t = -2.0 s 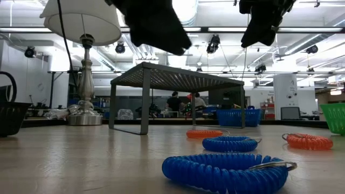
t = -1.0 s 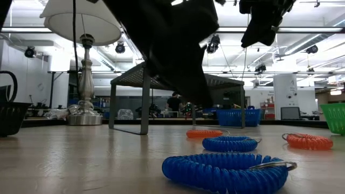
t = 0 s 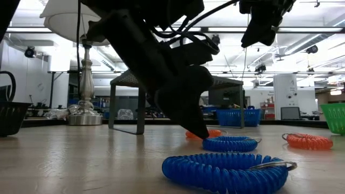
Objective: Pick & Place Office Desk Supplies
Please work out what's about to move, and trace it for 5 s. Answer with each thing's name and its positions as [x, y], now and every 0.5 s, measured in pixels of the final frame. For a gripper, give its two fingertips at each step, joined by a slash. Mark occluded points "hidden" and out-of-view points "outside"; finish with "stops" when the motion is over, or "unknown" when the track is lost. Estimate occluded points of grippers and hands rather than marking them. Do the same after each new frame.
orange coil keychain: [204, 134] [203, 134] [203, 134] [203, 134] [202, 134] [200, 134] [197, 134] [196, 131] [198, 109] [189, 68] [143, 55]
robot's left gripper: [196, 131]/[204, 138] [199, 130]/[206, 136] [203, 126]/[209, 133] [203, 130]/[211, 135] [199, 134]/[207, 138] [197, 137]/[204, 140] [197, 138]/[201, 139] [199, 137]/[200, 138] [206, 109]/[208, 109] [196, 60]/[197, 59] [152, 50]/[154, 48]

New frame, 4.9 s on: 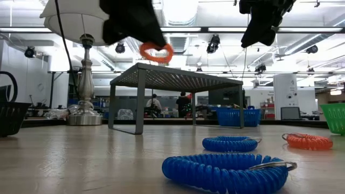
orange coil keychain: [156, 52] [91, 64] [39, 59] hidden hidden hidden hidden hidden hidden hidden hidden
robot's left gripper: [162, 49]/[163, 47] [99, 68]/[101, 67] [34, 56]/[37, 55] outside outside outside outside outside outside [16, 67]/[25, 62] [76, 41]/[80, 32]

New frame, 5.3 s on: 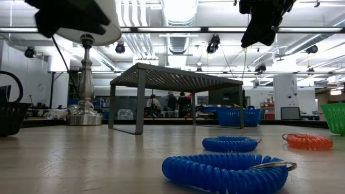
blue coil keychain: [230, 144] [230, 144] [230, 144] [230, 144] [230, 144] [228, 143] [221, 142] [215, 140] [210, 123] [205, 103] [173, 71]
robot's left gripper: [106, 32]/[110, 24] [161, 29]/[165, 18] [215, 51]/[222, 45] [230, 110]/[242, 110] [217, 128]/[228, 130] [211, 142]/[221, 144] [201, 154]/[207, 159] [187, 160]/[192, 166] [188, 159]/[190, 160] [195, 99]/[196, 99] [167, 65]/[168, 65]

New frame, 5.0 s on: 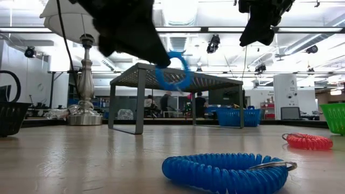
blue coil keychain: [173, 71] [118, 55] [32, 61] hidden hidden hidden hidden hidden hidden hidden hidden
robot's left gripper: [167, 65]/[168, 65] [117, 50]/[118, 49] [35, 56]/[36, 55] outside outside outside outside outside outside [82, 49]/[88, 39] [120, 26]/[121, 12]

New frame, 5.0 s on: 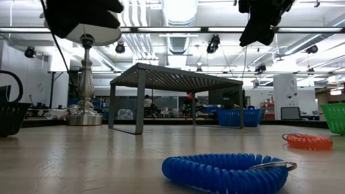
blue coil keychain: [226, 172] [226, 172] [226, 172] [226, 172] [227, 173] [230, 173] [220, 167] [218, 163] [190, 136] [159, 80] [106, 40]
robot's left gripper: [120, 26]/[121, 12] [148, 14]/outside [200, 5]/outside [223, 92]/[242, 73] [206, 134]/[223, 131] [195, 162]/[209, 168] [192, 175]/[202, 183] [194, 178]/[195, 178] [184, 124]/[185, 124] [152, 69]/[152, 68] [111, 28]/[111, 26]

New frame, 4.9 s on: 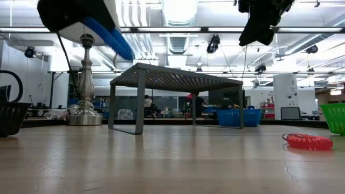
blue coil keychain: [109, 39] [94, 44] [67, 55] [6, 54] hidden hidden hidden hidden hidden hidden hidden
robot's left gripper: [112, 33]/[112, 32] [98, 37]/[98, 35] [74, 49]/[75, 47] [10, 46]/[13, 46] outside outside outside outside outside [8, 73]/[20, 70] [83, 43]/[88, 37]

